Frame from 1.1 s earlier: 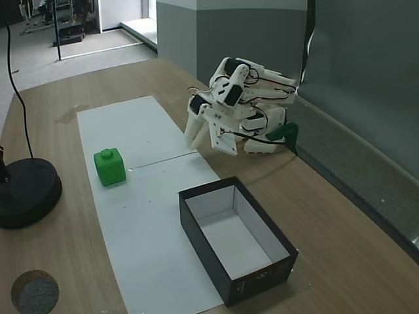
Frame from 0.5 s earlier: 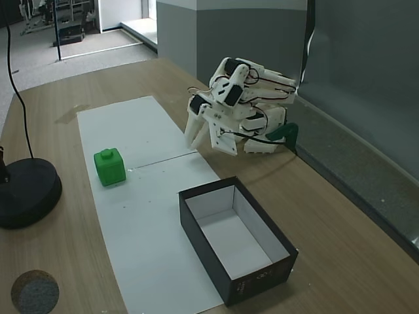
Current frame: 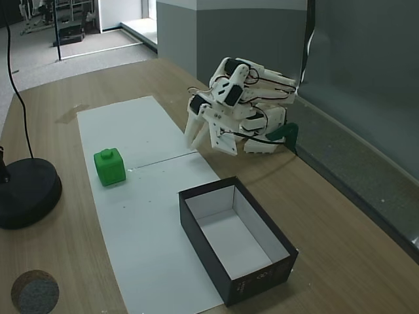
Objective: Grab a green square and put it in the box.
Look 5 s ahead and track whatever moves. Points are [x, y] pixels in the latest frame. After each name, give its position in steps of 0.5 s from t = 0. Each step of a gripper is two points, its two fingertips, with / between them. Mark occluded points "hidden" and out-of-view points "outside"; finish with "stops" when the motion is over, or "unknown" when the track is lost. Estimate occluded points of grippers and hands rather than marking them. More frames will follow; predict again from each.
green cube block: [110, 167] [110, 167] [110, 167] [110, 167] [110, 167] [110, 167] [111, 167] [141, 156] [204, 130] [240, 144] [239, 193]
gripper: [191, 150]/[191, 150] [191, 150]/[191, 150] [191, 150]/[191, 150] [155, 124]/[155, 124] [150, 111]/[135, 91] [134, 142]/[99, 142] [125, 161]/[92, 166] [124, 161]/[108, 164] [188, 69]/[180, 58] [240, 148]/[241, 150] [238, 196]/[238, 205]

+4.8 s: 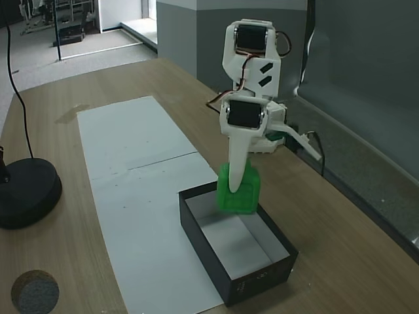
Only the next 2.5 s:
green cube block: [238, 187] [240, 202] [232, 233] stops
gripper: [238, 181]/[239, 187] [238, 198]/[238, 208] [223, 156]/[222, 157] [187, 44]/[187, 44] [171, 74]/[171, 74] [168, 133]/[168, 133]

